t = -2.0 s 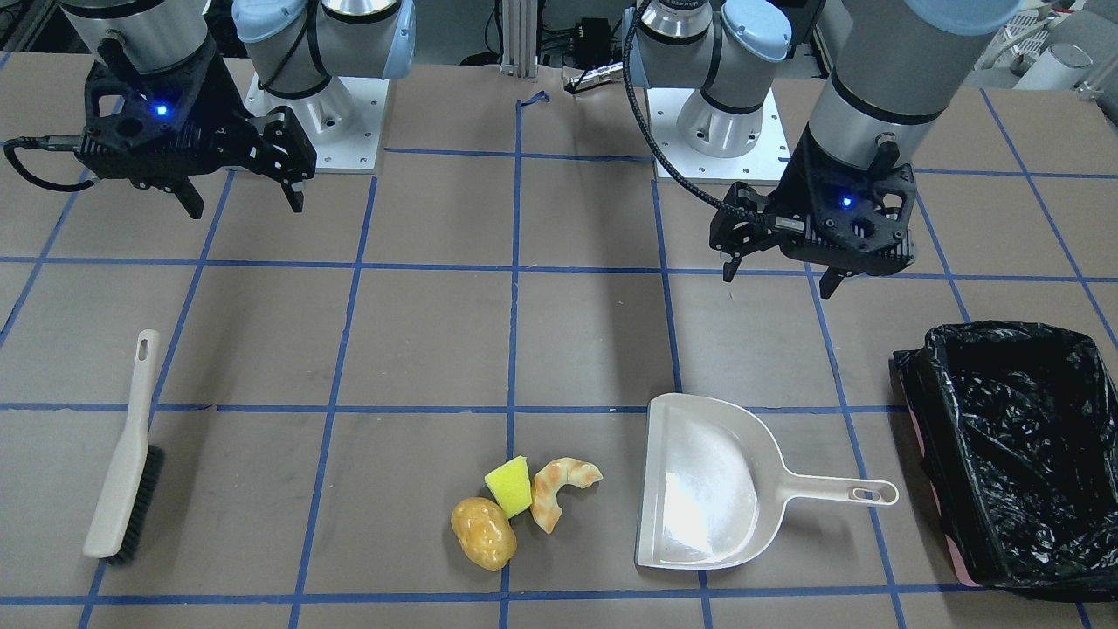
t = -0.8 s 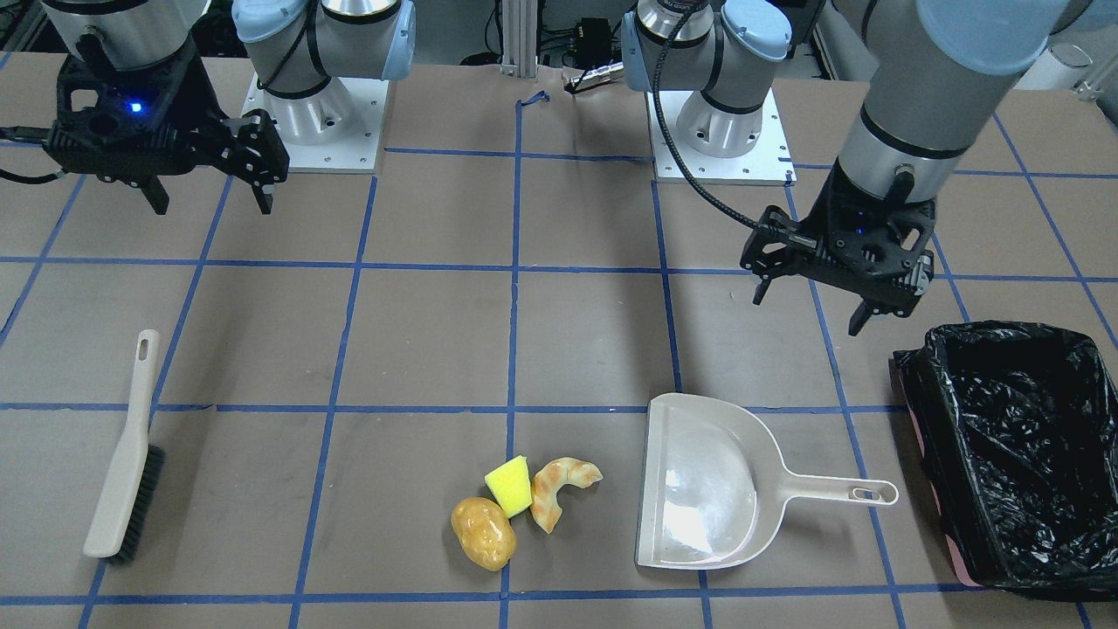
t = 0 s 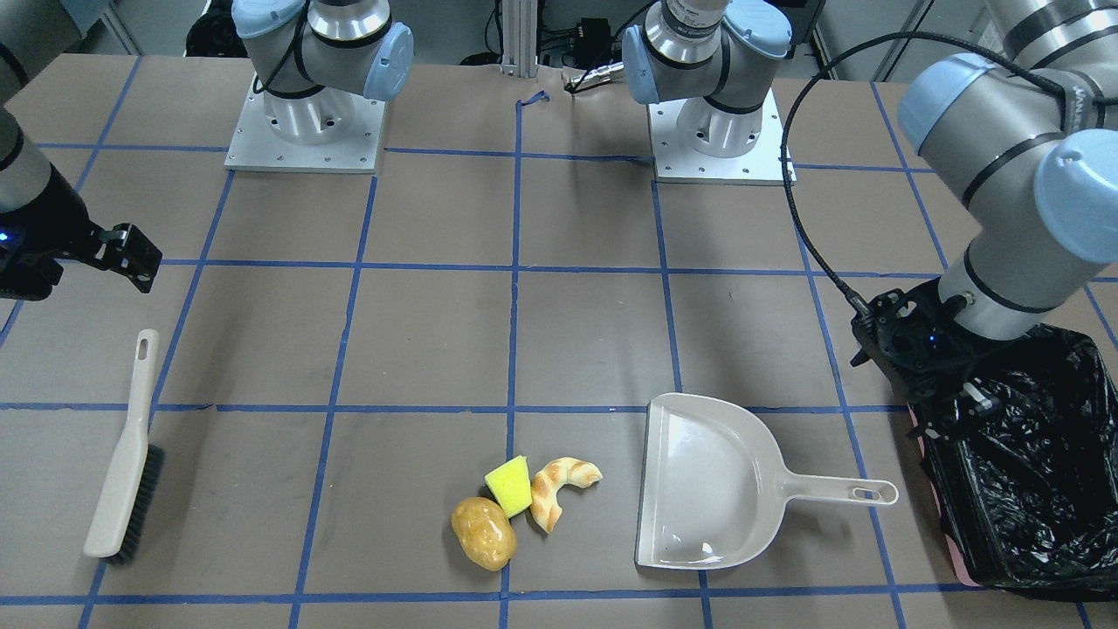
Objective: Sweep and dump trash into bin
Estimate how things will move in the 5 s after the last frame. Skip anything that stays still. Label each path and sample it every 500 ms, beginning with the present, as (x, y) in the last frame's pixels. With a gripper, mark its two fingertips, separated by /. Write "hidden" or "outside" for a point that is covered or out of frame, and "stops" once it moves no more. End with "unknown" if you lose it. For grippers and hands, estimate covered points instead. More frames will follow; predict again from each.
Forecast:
white hand brush: (128, 461) (128, 461) (128, 461) (128, 461) (128, 461) (130, 466) (133, 472) (136, 479) (221, 495) (308, 511) (374, 511)
robot's left gripper: (908, 430)/(856, 364) (898, 485)/(863, 414) (890, 512)/(859, 439) (872, 542)/(852, 470) (852, 547)/(835, 477) (844, 541)/(829, 472) (844, 532)/(830, 463) (841, 524)/(828, 456) (838, 520)/(828, 456) (833, 510)/(826, 465) (833, 500)/(829, 475)
robot's right gripper: (148, 287)/(63, 278) (147, 323)/(70, 324) (162, 351)/(92, 357) (172, 364)/(106, 369) (174, 366)/(118, 368) (169, 367)/(129, 368) (159, 367)/(139, 367) (168, 378)/(147, 379) (246, 390)/(225, 391) (339, 404)/(319, 404) (408, 401)/(389, 400)

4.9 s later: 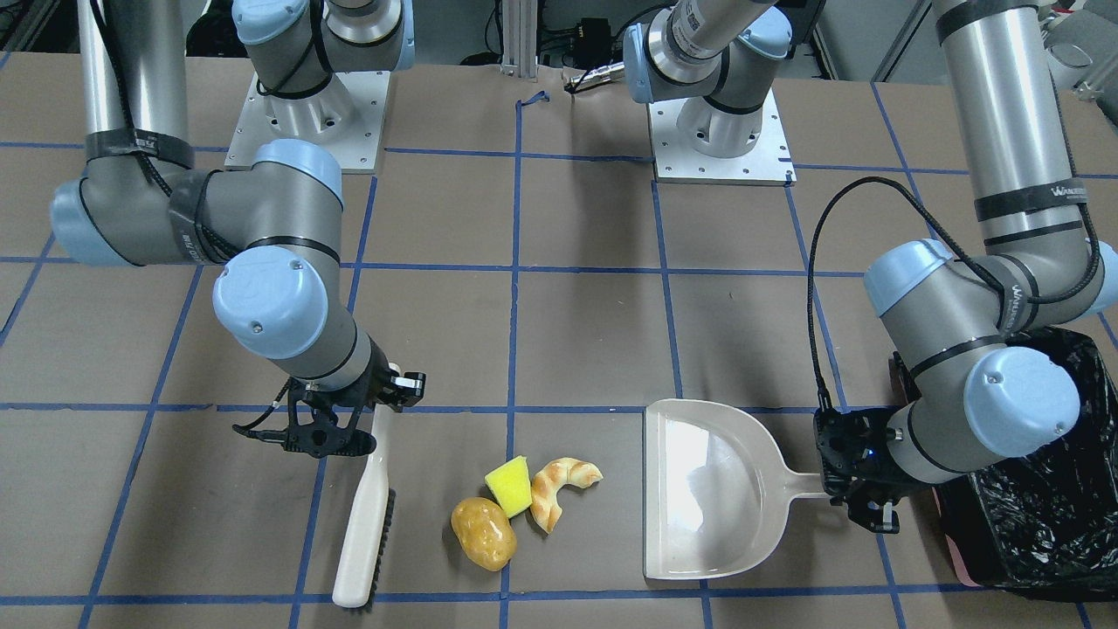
white hand brush: (367, 512) (408, 503) (449, 495) (499, 488) (546, 480) (589, 472) (630, 462) (668, 449) (690, 440) (705, 433) (687, 425)
golden-brown potato: (484, 533) (488, 538) (492, 544) (529, 557) (572, 562) (611, 560) (648, 556) (682, 549) (695, 541) stops
yellow sponge piece: (508, 486) (509, 487) (510, 489) (543, 494) (584, 497) (625, 497) (662, 496) (694, 492) (710, 490) (718, 489) (702, 488)
curved croissant: (561, 487) (562, 487) (564, 487) (583, 479) (620, 471) (663, 465) (698, 460) (719, 457) (726, 457) stops
robot's right gripper: (399, 403)/(380, 402) (443, 392)/(424, 391) (480, 387)/(462, 384) (532, 384)/(514, 381) (569, 381)/(551, 379) (603, 374)/(585, 372) (643, 371)/(624, 369) (678, 356)/(660, 355) (714, 330)/(696, 329) (721, 322)/(701, 321) (711, 311)/(690, 310)

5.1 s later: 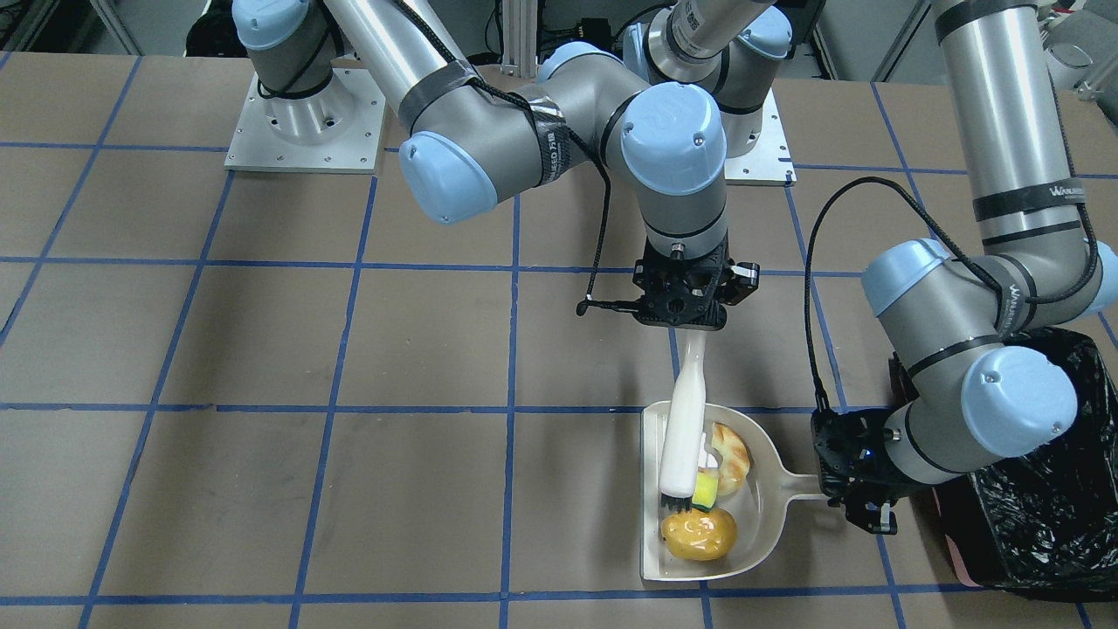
white hand brush: (685, 425) (519, 449) (353, 474) (209, 492) (157, 479) (116, 468) (111, 466) (108, 465) (114, 466) (121, 466) (124, 467)
white dustpan: (732, 489) (751, 482) (770, 476) (804, 464) (897, 434) (980, 401) (1026, 361) (1064, 329) (1078, 326) (1093, 323) (1102, 323)
golden-brown potato: (699, 533) (722, 527) (745, 522) (783, 512) (887, 482) (978, 450) (1024, 408) (1060, 378) (1063, 379) stops
yellow sponge piece: (701, 487) (719, 480) (737, 473) (769, 461) (865, 433) (951, 402) (1001, 362) (1040, 333) (1048, 335) (1056, 338) (1050, 346)
curved croissant: (728, 458) (746, 448) (763, 438) (793, 423) (876, 389) (952, 354) (1008, 317) (1054, 291) (1071, 294) (1088, 297) (1090, 307)
robot's left gripper: (831, 501)/(827, 476) (833, 503)/(828, 478) (851, 498)/(844, 473) (911, 456)/(901, 430) (1016, 412)/(1001, 387) (1099, 379)/(1082, 354) outside outside outside outside outside
robot's right gripper: (706, 310)/(685, 309) (603, 319)/(581, 317) (430, 349)/(407, 348) (225, 354)/(199, 354) (140, 350)/(114, 352) (149, 352)/(125, 354) (129, 353)/(106, 354) (139, 364)/(117, 365) (149, 371)/(128, 371) stops

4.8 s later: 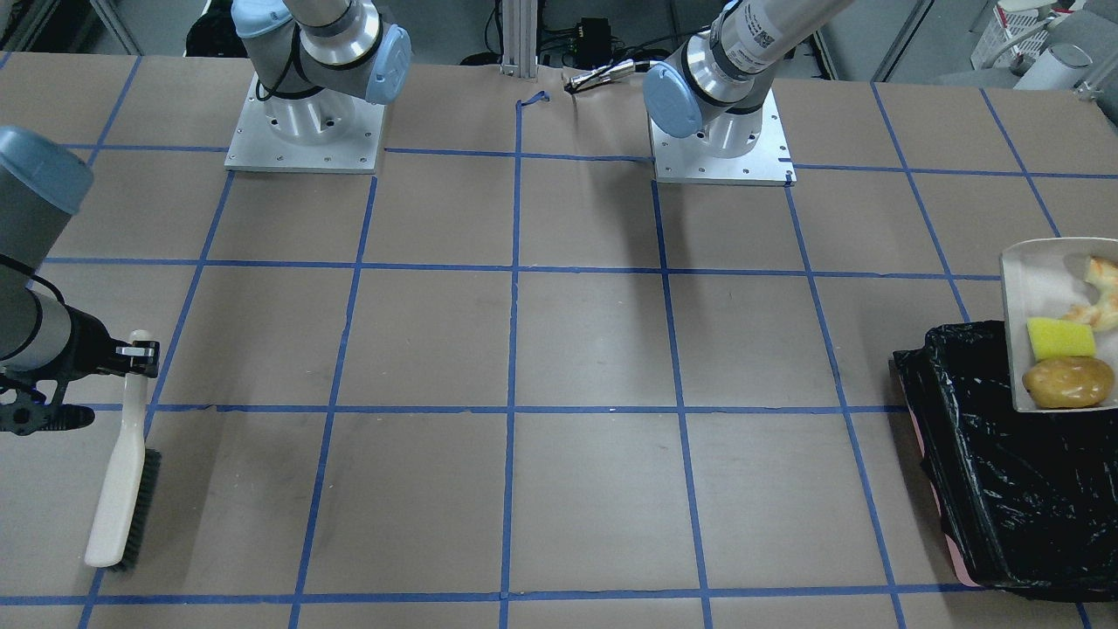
white dustpan: (1101, 321) (1103, 324) (1106, 327) (1106, 333) (1104, 344) (1101, 355) (1056, 387) (988, 429) (915, 470) (810, 493) (759, 497)
golden-brown potato: (1069, 381) (1073, 384) (1076, 388) (1059, 392) (1019, 397) (980, 402) (966, 402) stops
yellow sponge piece: (1060, 339) (1038, 356) (1015, 372) (1002, 383) (1001, 388) (1000, 393) (1000, 395) (1002, 395) (1003, 395) (1003, 395) hidden
curved croissant: (1097, 299) (1080, 317) (1064, 335) (1050, 351) (1039, 364) (1027, 378) (1024, 383) (1025, 383) (1025, 383) (1025, 383) hidden
robot's left gripper: outside outside outside outside outside outside outside outside (1055, 482)/(1044, 454) (929, 512)/(923, 484) (862, 515)/(858, 489)
robot's right gripper: (155, 369)/(135, 370) (153, 371)/(132, 371) (156, 373)/(136, 373) (154, 372)/(133, 373) (158, 373)/(127, 372) (164, 370)/(100, 370) (140, 352)/(60, 351) (127, 315)/(34, 313) (235, 298)/(144, 295) (307, 285)/(219, 293) (322, 262)/(237, 272)

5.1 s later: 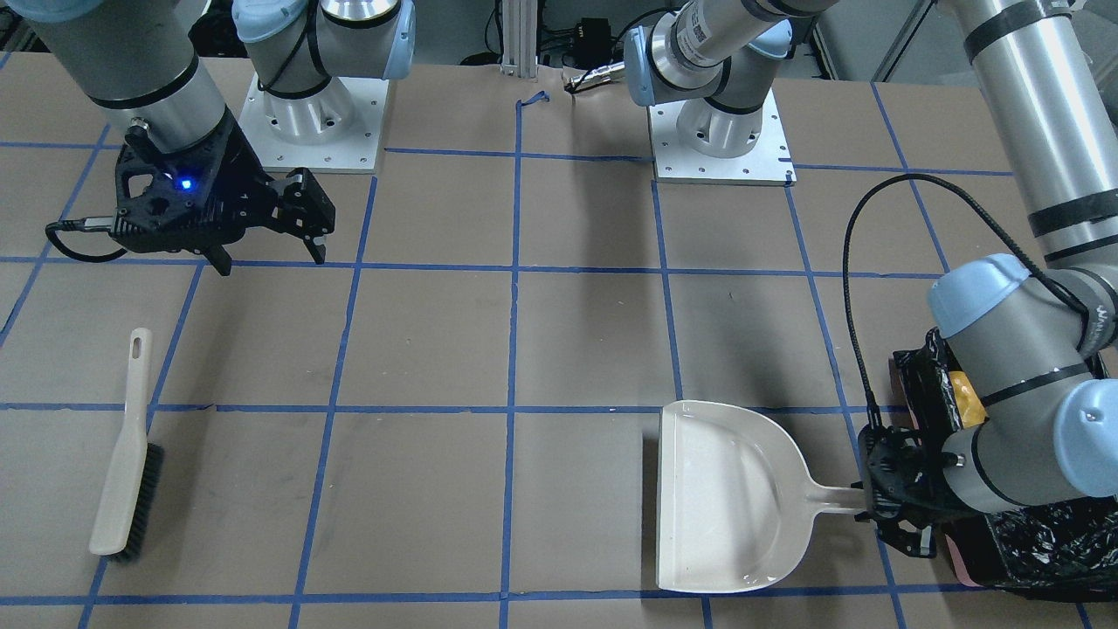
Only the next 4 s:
robot's left gripper: (858, 515)/(855, 489) (842, 510)/(838, 485) (838, 510)/(834, 481) (878, 514)/(859, 442) (908, 442)/(863, 372) (881, 357)/(803, 311) (851, 299)/(762, 288) (840, 291)/(755, 293) (840, 278)/(754, 279)
robot's right gripper: (320, 260)/(234, 269) (309, 253)/(223, 259) stops

